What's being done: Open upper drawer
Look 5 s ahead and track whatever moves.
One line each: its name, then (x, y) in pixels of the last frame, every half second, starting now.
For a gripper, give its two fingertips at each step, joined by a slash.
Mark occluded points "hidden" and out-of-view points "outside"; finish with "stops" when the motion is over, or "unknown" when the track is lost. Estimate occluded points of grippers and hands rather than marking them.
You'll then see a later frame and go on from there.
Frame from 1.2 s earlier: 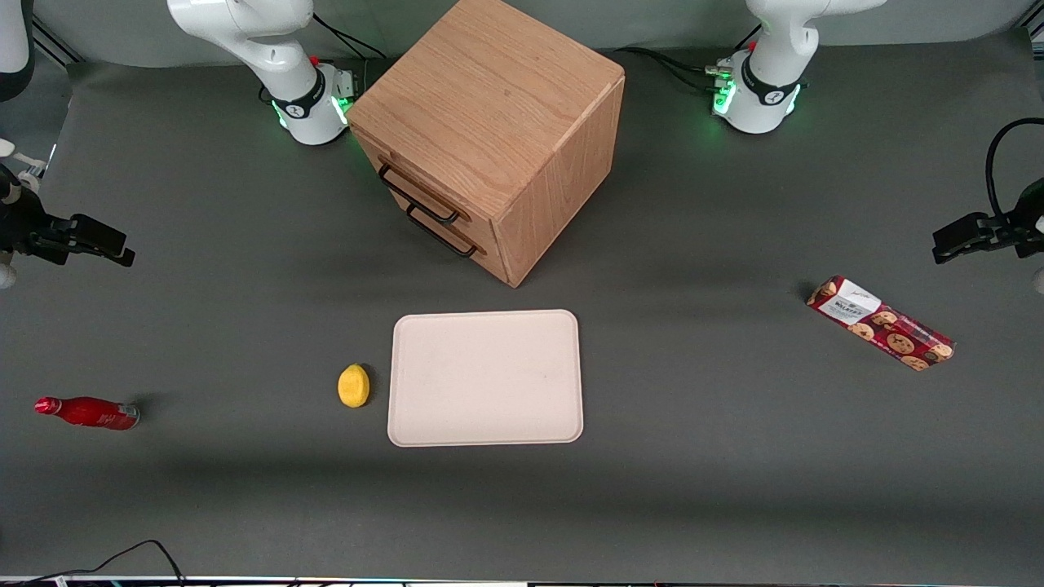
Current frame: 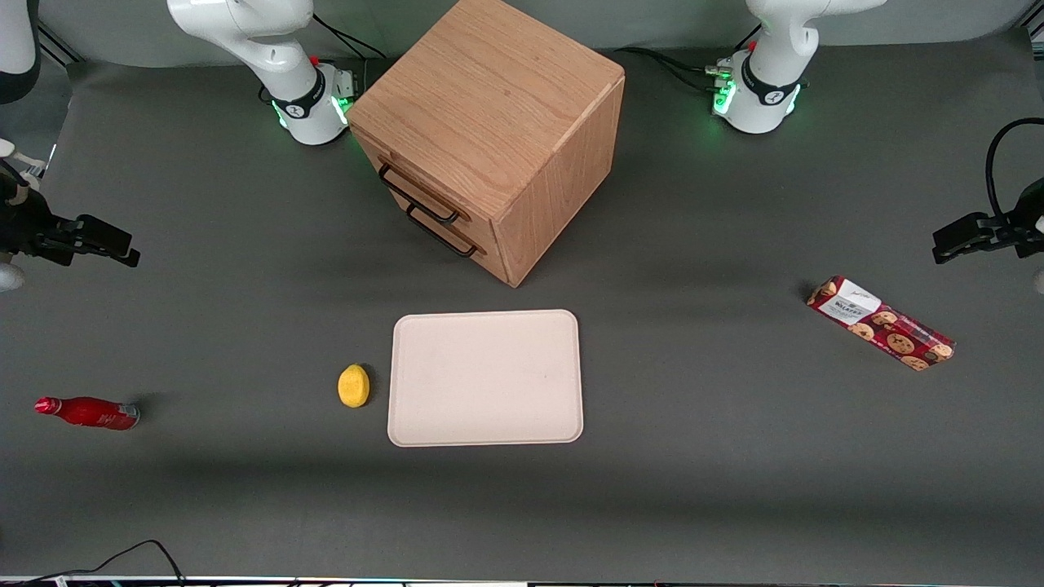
gripper: (76, 261)/(136, 262) (149, 243)/(212, 233) (239, 199)/(301, 175) (325, 164)/(379, 129) (334, 184)/(381, 143) (349, 221)/(391, 182) (368, 233)/(406, 197) (385, 224)/(420, 189) (387, 227)/(420, 191) (387, 229)/(420, 194) (382, 238)/(414, 203)

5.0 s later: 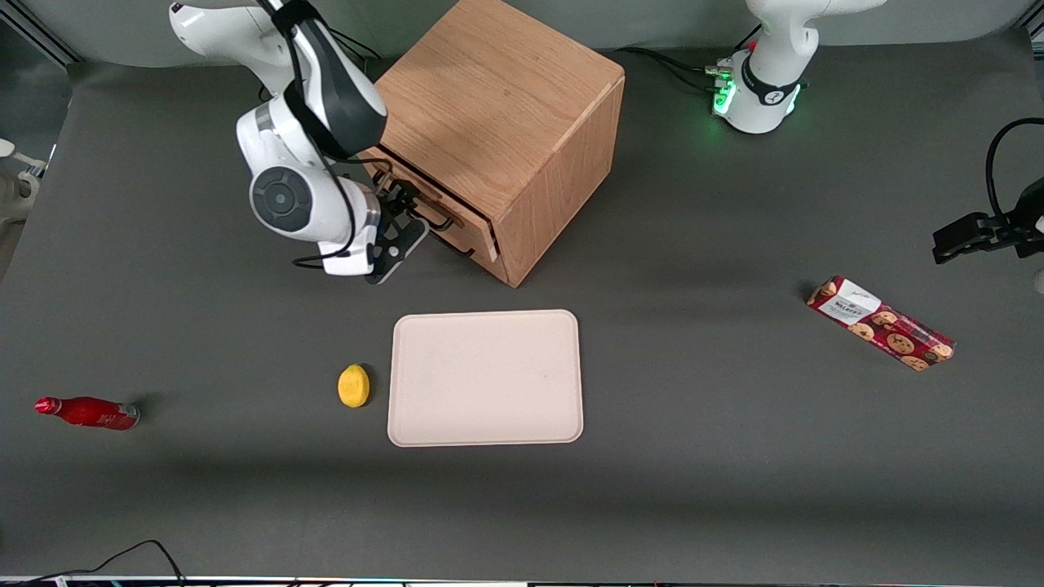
wooden upper drawer with black handle: (460, 148) (442, 171) (431, 186) (421, 199) (410, 212) (403, 220) (396, 229) (389, 238) stops
gripper: (380, 240)/(412, 204) (357, 261)/(387, 224) (347, 279)/(377, 241) (336, 296)/(365, 256) (324, 312)/(351, 271) (310, 328)/(337, 286) (289, 341)/(317, 300) (287, 345)/(316, 303) (266, 342)/(301, 299) (239, 264)/(292, 247) (149, 221)/(213, 213)

